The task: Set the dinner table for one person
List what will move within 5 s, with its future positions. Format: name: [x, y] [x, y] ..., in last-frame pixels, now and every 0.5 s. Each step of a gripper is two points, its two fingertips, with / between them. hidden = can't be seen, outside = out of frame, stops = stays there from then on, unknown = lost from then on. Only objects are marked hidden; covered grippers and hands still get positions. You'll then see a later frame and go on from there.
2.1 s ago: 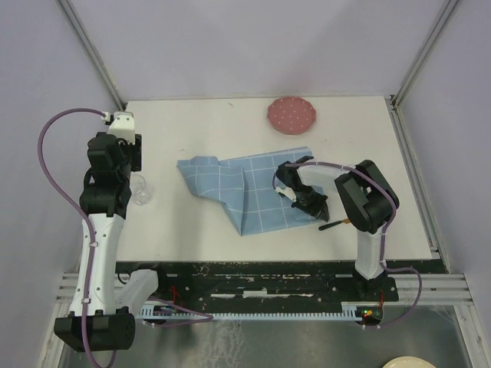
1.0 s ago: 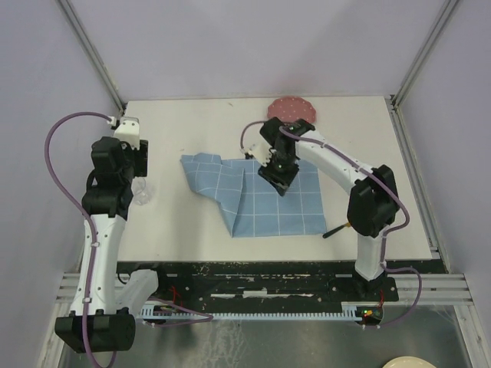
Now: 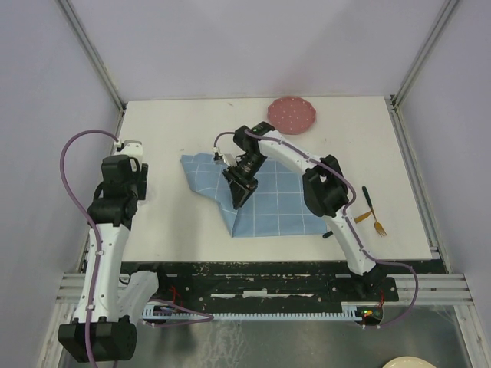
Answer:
blue checked cloth placemat: [261, 195] [261, 195] [261, 195] [261, 194] [260, 193] [254, 201] [257, 203] [268, 199] [276, 200] [283, 202] [290, 202]
robot's left gripper: [114, 185]/[135, 186] [110, 183]/[131, 185] [111, 181]/[131, 183] [110, 180]/[129, 183] [109, 181]/[129, 183] [109, 180]/[129, 182] [113, 178]/[132, 181] [116, 175]/[135, 178] [122, 171]/[141, 174] [125, 170]/[143, 173] [127, 169]/[145, 173]
robot's right gripper: [234, 208]/[238, 206] [248, 201]/[254, 199] [241, 195]/[248, 195] [230, 187]/[236, 190] [226, 180]/[226, 180] [216, 202]/[216, 202] [226, 193]/[226, 193] [252, 180]/[252, 180] [271, 188]/[271, 188] [291, 190]/[291, 190] [310, 189]/[310, 189]

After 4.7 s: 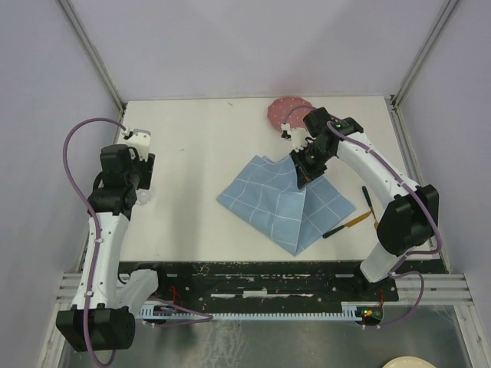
blue checked cloth placemat: [285, 203] [293, 201] [301, 199] [307, 198] [308, 197] [314, 195] [317, 196] stops
gold knife with dark handle: [347, 225] [348, 226] [350, 227] [351, 228] [352, 229] [354, 231] stops
robot's right gripper: [299, 186]/[299, 186] [318, 187]/[318, 187] [333, 188]/[333, 188] [343, 188]/[343, 188] [348, 184]/[348, 184] [355, 188]/[355, 188] [366, 188]/[366, 188] [360, 192]/[360, 192] [356, 192]/[356, 192] [361, 190]/[370, 189] [363, 188]/[372, 187]

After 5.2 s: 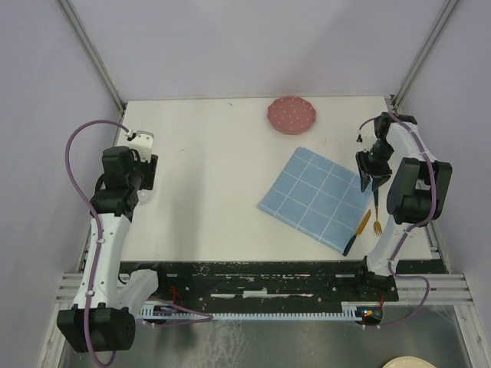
blue checked cloth placemat: [317, 199] [317, 199] [317, 199] [317, 199] [317, 199] [316, 198] [311, 195] [297, 196] [278, 197] stops
robot's left gripper: [131, 169]/[149, 173] [133, 172]/[150, 176] [134, 173]/[151, 177] [132, 168]/[149, 173] [130, 165]/[148, 169] [130, 163]/[147, 168] [127, 160]/[145, 165] [126, 155]/[144, 160] [126, 153]/[144, 158] [127, 154]/[147, 160] [128, 156]/[147, 162]
robot's right gripper: [363, 191]/[372, 190] [362, 197]/[371, 197] [363, 202]/[372, 203] [359, 204]/[368, 205] [360, 206]/[367, 207] [365, 203]/[365, 203] [363, 195]/[363, 195] [343, 191]/[343, 191] [318, 183]/[318, 183] [317, 181]/[325, 178] [319, 194]/[325, 192]

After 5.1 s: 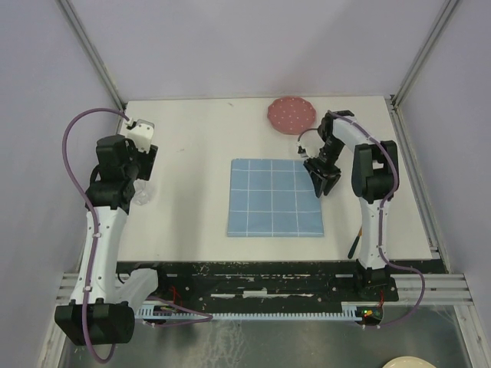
blue checked cloth placemat: [275, 198] [275, 198] [258, 195] [249, 193] [247, 191] [247, 191] [244, 192] [238, 193] stops
robot's right gripper: [317, 196]/[324, 195] [315, 201]/[320, 200] [300, 201]/[302, 201] [291, 197]/[293, 197] [284, 189]/[289, 190] [289, 199]/[294, 199] [280, 213]/[283, 213] [283, 208]/[284, 208] [283, 193]/[283, 193] [269, 197]/[269, 197] [264, 207]/[264, 207]

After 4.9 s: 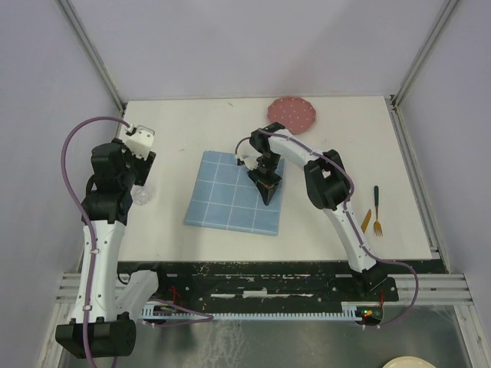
blue checked cloth placemat: [238, 193] [238, 193] [238, 193] [238, 193] [238, 193] [238, 193] [238, 192] [237, 187] [237, 187] stops
robot's right gripper: [265, 204]/[265, 204] [261, 210]/[261, 210] [245, 234]/[245, 234] [247, 239]/[247, 239] [248, 242]/[248, 242] [251, 240]/[251, 240] [254, 234]/[254, 234] [255, 227]/[255, 227] [256, 226]/[256, 226] [258, 223]/[259, 222] [262, 210]/[265, 205]

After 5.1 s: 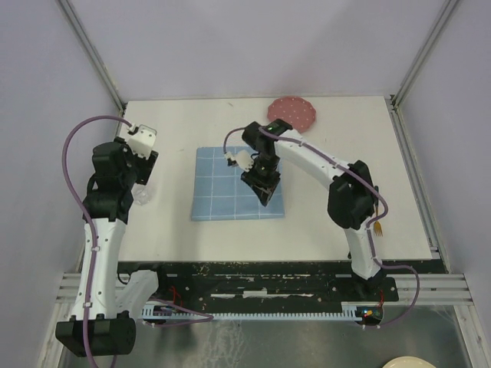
red polka-dot plate: [292, 115] [292, 115] [292, 115] [292, 115] [292, 115] [292, 115] [291, 116] [290, 117] [290, 120] [288, 126] [289, 130]
robot's left gripper: [125, 156]/[145, 164] [155, 151]/[171, 157] [195, 122]/[208, 129] [216, 99]/[230, 105] [254, 104]/[268, 112] [261, 110]/[275, 117] [264, 115]/[277, 121] [267, 116]/[280, 122] [266, 117]/[279, 122] [266, 117]/[279, 122] [270, 118]/[274, 120]
robot's right gripper: [264, 204]/[267, 200] [304, 150]/[309, 147] [311, 135]/[317, 133] [318, 122]/[325, 120] [315, 123]/[321, 122] [314, 122]/[320, 121] [312, 122]/[318, 121] [308, 123]/[313, 122] [311, 121]/[312, 121] [309, 125]/[310, 125] [311, 127]/[311, 127]

